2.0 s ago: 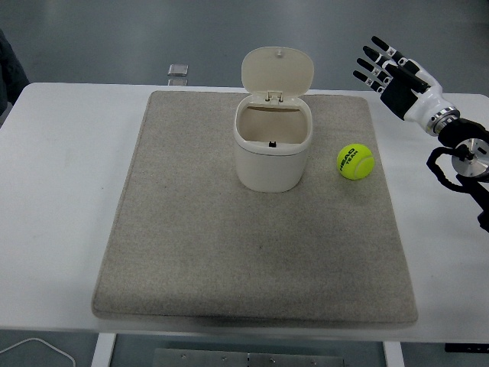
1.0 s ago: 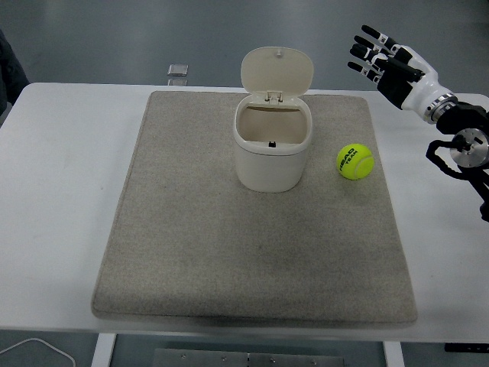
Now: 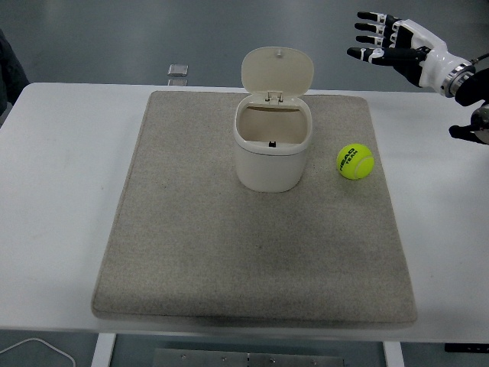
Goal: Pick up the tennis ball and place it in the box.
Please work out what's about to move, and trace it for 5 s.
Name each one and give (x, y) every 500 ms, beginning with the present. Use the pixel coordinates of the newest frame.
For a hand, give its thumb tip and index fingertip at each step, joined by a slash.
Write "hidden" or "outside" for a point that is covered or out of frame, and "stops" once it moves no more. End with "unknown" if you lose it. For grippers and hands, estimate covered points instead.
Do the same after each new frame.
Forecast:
yellow tennis ball: (355, 161) (355, 161) (355, 161) (355, 161) (353, 161) (351, 159) (355, 163) (363, 168) stops
black and white robot hand: (348, 51)/(358, 15) (347, 96)/(344, 51) (356, 135)/(339, 90) (363, 160)/(340, 117) (357, 176)/(335, 133) (349, 178)/(329, 136) (345, 181)/(334, 155) (344, 181)/(338, 163) (342, 173)/(331, 154) (353, 167)/(331, 134) (378, 168)/(353, 130)

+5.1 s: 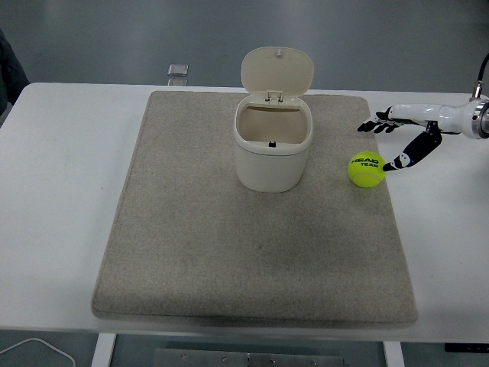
yellow tennis ball: (367, 169) (367, 169) (358, 166) (358, 165) (356, 164) (356, 164) (362, 157) (365, 133) (345, 109) (313, 102) (296, 98)
black and white robot hand: (384, 168)/(358, 130) (378, 181)/(356, 141) (368, 183)/(346, 144) (351, 181)/(330, 142) (354, 182)/(333, 143) (354, 182)/(336, 148) (359, 174)/(343, 146) (362, 150)/(344, 121) (343, 128)/(321, 97) (312, 121)/(289, 89) (294, 117)/(272, 85)

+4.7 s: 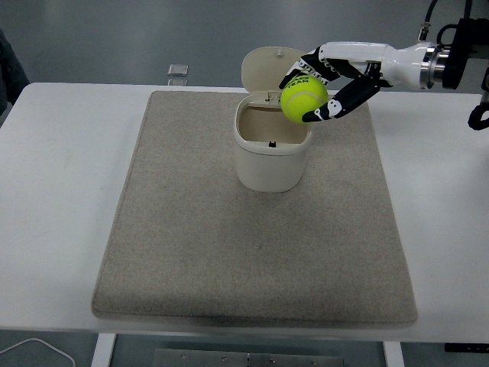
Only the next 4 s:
yellow tennis ball: (304, 99) (291, 97) (284, 101) (283, 106) (286, 129) (287, 144) stops
black and white robot hand: (303, 119)/(280, 87) (288, 117)/(267, 84) (282, 120)/(261, 87) (281, 125)/(258, 87) (282, 128)/(257, 89) (309, 132)/(281, 96) (350, 124)/(327, 91) (357, 89)/(353, 53) (357, 72)/(368, 36)

